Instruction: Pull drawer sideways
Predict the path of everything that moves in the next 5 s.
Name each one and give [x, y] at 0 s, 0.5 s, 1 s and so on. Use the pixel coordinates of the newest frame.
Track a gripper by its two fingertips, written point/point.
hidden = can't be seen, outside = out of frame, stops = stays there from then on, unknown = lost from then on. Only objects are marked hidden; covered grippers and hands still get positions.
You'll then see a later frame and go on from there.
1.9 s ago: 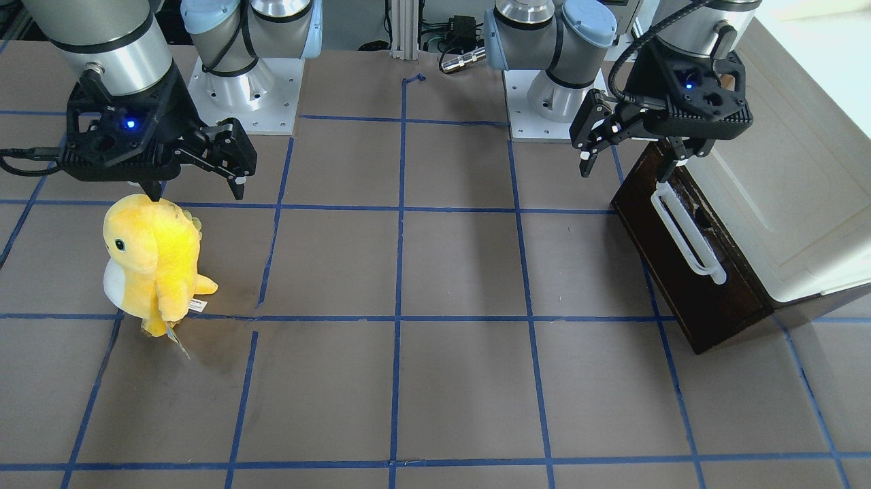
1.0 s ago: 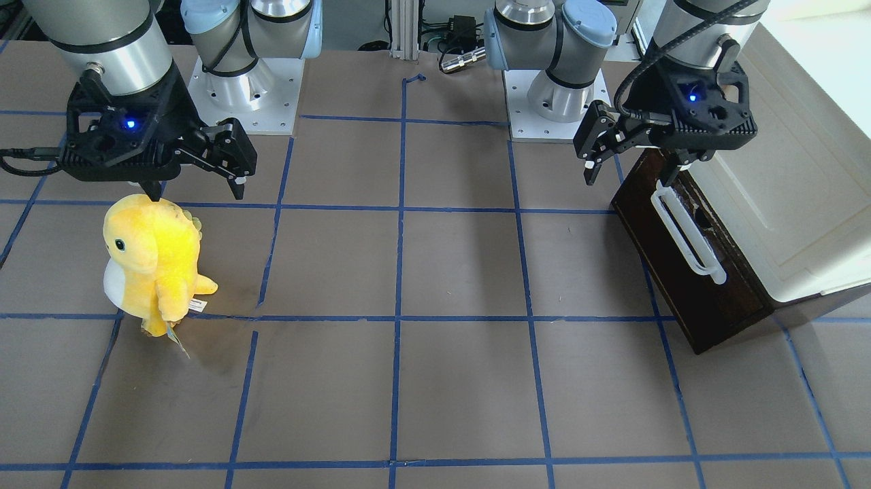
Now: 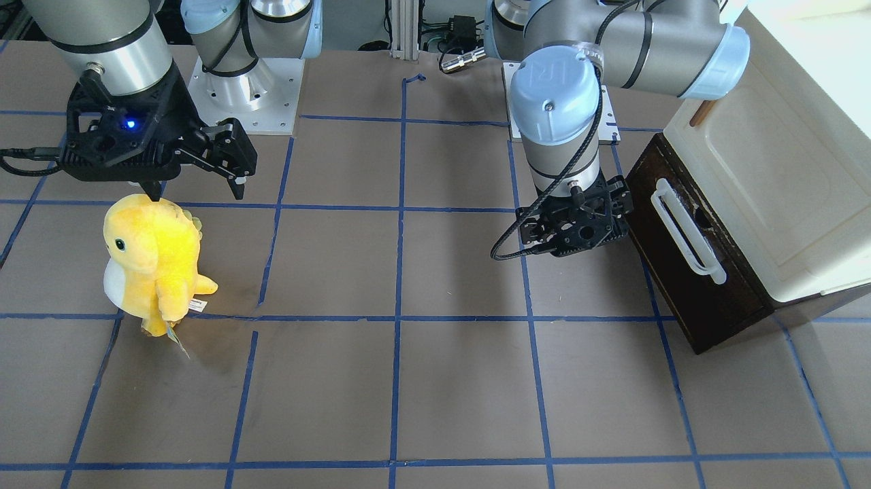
robot's left gripper: [606, 226]/[549, 244] [654, 228]/[602, 249] [682, 230]/[633, 249] [712, 230]/[666, 247] [712, 241]/[670, 254] [707, 243]/[674, 253] [706, 243]/[676, 252] [704, 242]/[677, 251] [701, 243]/[678, 250] stops

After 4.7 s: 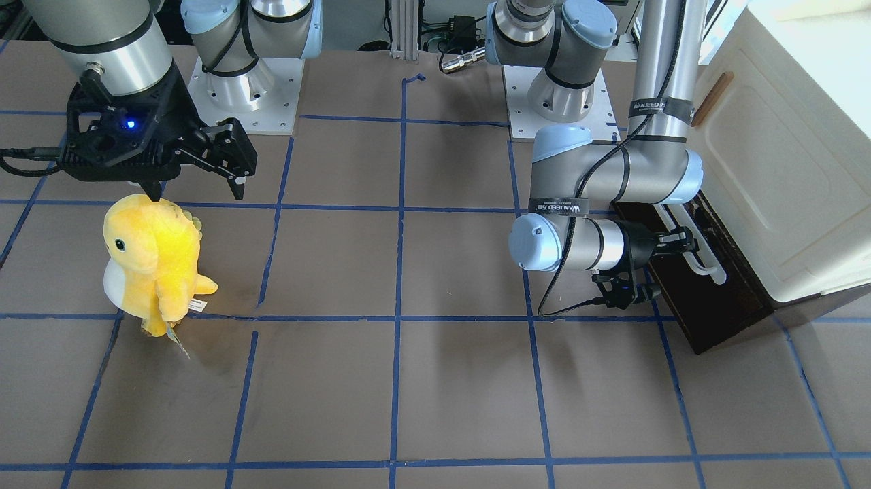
dark wooden drawer with white handle: [749, 231] [739, 233] [730, 236] [720, 238] [710, 241] [701, 243] [697, 244] stops
robot's left gripper: [696, 244]/[683, 248] [693, 247]/[681, 250] [677, 251]/[666, 254] [655, 257]/[643, 260] [650, 259]/[638, 261] [643, 260]/[632, 262] [636, 259]/[624, 261] [643, 255]/[614, 261] [643, 253]/[591, 262] [596, 243]/[535, 246] [592, 212]/[527, 212]

